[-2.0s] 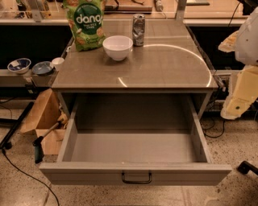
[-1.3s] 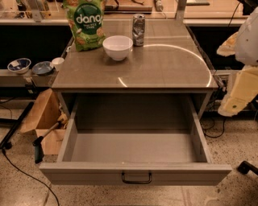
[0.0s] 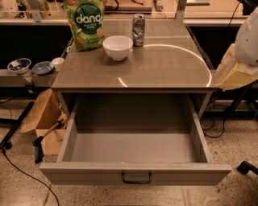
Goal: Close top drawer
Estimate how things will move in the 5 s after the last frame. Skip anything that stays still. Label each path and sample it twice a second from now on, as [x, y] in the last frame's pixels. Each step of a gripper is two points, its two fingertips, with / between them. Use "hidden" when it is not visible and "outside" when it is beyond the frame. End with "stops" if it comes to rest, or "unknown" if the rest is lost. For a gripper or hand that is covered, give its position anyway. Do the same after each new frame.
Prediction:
yellow robot gripper: [213, 80]/[214, 84] [218, 81]/[220, 86] [233, 89]/[235, 95] [248, 105]/[250, 110] [255, 117]/[256, 122] [247, 134]/[248, 140] [242, 133]/[244, 139] [230, 139]/[232, 146] [218, 155]/[220, 162] [205, 171]/[207, 177] [193, 178]/[195, 185]

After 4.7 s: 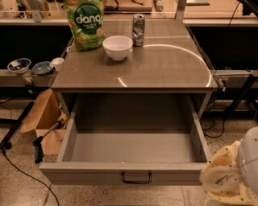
grey top drawer: [134, 141] [134, 141] [134, 141] [134, 141] [134, 141] [134, 141] [134, 141] [134, 141] [134, 139] [135, 134] [134, 129]
yellow robot gripper: [201, 176]/[202, 183] [189, 179]/[191, 186] [178, 183]/[179, 190] [169, 187]/[170, 193] [165, 191]/[166, 197] [161, 196]/[162, 201] [158, 196]/[160, 201] [156, 187]/[157, 192] [152, 176]/[153, 181] [151, 169]/[152, 174] [150, 161]/[151, 166]

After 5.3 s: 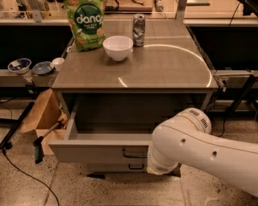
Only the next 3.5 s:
grey top drawer: [134, 126] [134, 124] [135, 122] [135, 118] [134, 115] [134, 111] stops
yellow robot gripper: [150, 155]/[150, 160] [149, 153]/[149, 157] [148, 148]/[148, 153] [146, 141]/[147, 146] [145, 136]/[146, 141] [143, 128]/[144, 132] [144, 126]/[144, 130] [145, 119]/[146, 139]

